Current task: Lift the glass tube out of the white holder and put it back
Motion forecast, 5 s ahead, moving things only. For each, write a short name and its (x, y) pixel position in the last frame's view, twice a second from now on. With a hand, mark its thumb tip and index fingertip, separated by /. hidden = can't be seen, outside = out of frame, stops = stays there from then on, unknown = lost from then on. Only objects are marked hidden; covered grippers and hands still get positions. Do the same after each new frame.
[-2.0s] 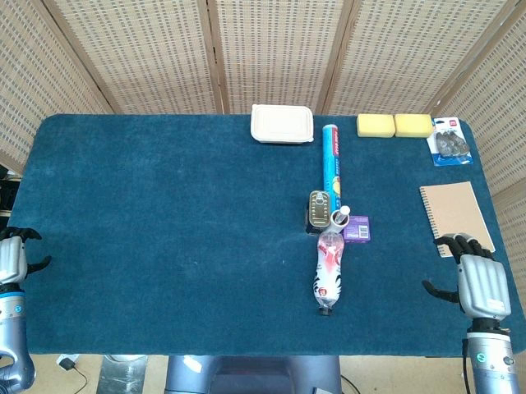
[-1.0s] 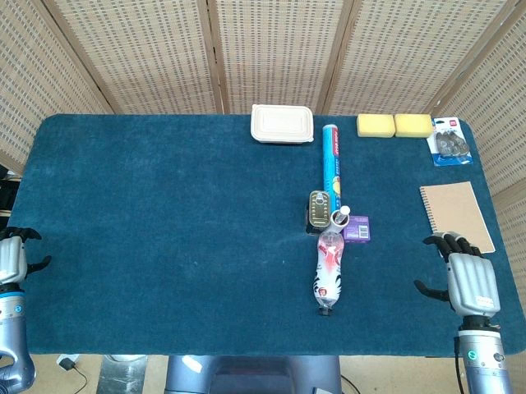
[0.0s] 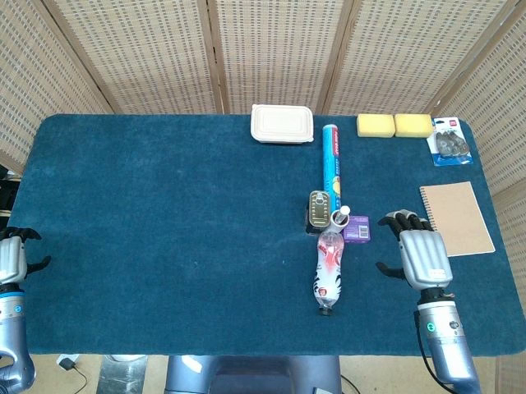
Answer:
right robot hand: (377, 263)/(378, 223) (368, 253)/(372, 214) (362, 242)/(370, 205) (352, 240)/(361, 204) (340, 241)/(348, 208) (334, 238)/(341, 205) (330, 237)/(337, 207) (328, 233)/(334, 206) (330, 230)/(336, 204) (336, 226)/(343, 204) (337, 225)/(344, 205)

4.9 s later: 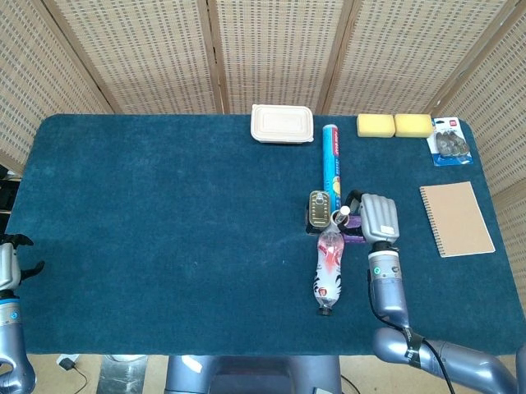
right robot hand: (338, 225)/(345, 205) (334, 227)/(342, 206) (332, 227)/(338, 207) (329, 226)/(336, 209) (329, 222)/(335, 209) (328, 220)/(335, 209) (328, 218)/(334, 207) (325, 217)/(332, 205) (323, 215)/(330, 203) (322, 211)/(330, 201) (322, 208)/(329, 199)

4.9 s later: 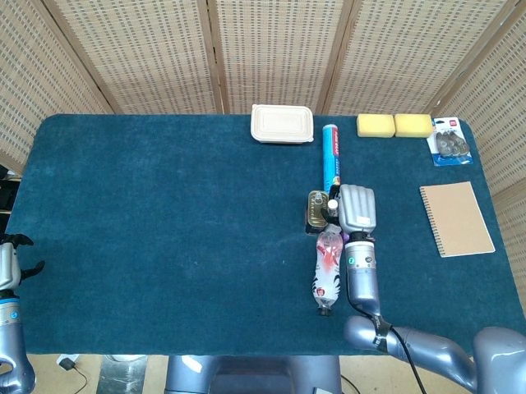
glass tube with white cap: (331, 214) (334, 212) (336, 209) (338, 205) (341, 200) (343, 197) (346, 195) (350, 195) (351, 193) (365, 191) (384, 193)
right robot hand: (321, 209)/(329, 199) (324, 205)/(332, 197) (325, 202)/(333, 194) (326, 199)/(335, 190) (330, 194)/(339, 186) (332, 191)/(341, 183) (333, 189)/(342, 182) (336, 188)/(345, 182) (337, 186)/(346, 181) (353, 179)/(364, 179) (372, 180)/(385, 180)

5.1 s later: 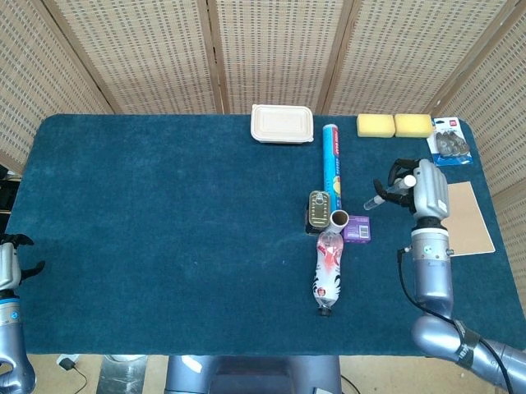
glass tube with white cap: (388, 194) (388, 203) (392, 202) (397, 203) (393, 226) (400, 207) (403, 197) (409, 203) (417, 208) (427, 195) (423, 197)
right robot hand: (376, 181)/(389, 181) (376, 189)/(389, 190) (378, 190)/(390, 190) (381, 193)/(394, 193) (377, 218)/(390, 215) (383, 207)/(393, 204) (387, 193)/(396, 190) (394, 199)/(404, 195) (404, 204)/(413, 199) (414, 194)/(425, 190) (405, 194)/(416, 191)

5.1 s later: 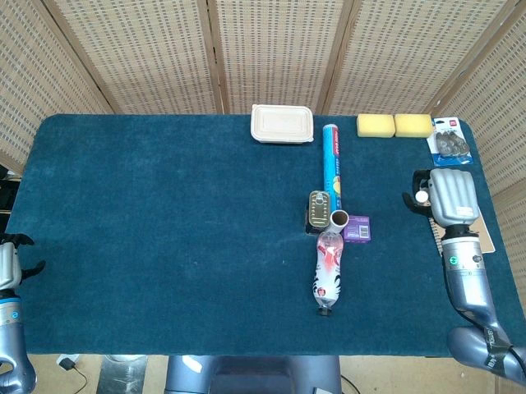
glass tube with white cap: (422, 198) (377, 227) (341, 213) (340, 205) (344, 203) (347, 206) (343, 210) (334, 213) (329, 212) (330, 209) (332, 208)
right robot hand: (404, 194)/(414, 191) (359, 220)/(372, 218) (323, 210)/(334, 206) (324, 200)/(335, 195) (329, 196)/(340, 193) (333, 200)/(344, 197) (329, 205)/(339, 200) (319, 210)/(327, 202) (314, 210)/(321, 200) (315, 206)/(323, 196) (317, 204)/(325, 194)

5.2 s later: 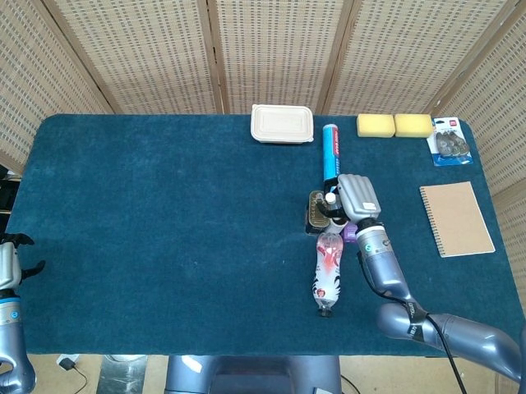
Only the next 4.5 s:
right robot hand: (318, 203)/(326, 193) (321, 206)/(329, 195) (324, 207)/(333, 198) (327, 206)/(335, 198) (330, 209)/(339, 200) (330, 210)/(337, 200) (330, 214)/(334, 199) (331, 217)/(333, 195) (333, 220)/(333, 191) (339, 212)/(339, 177)

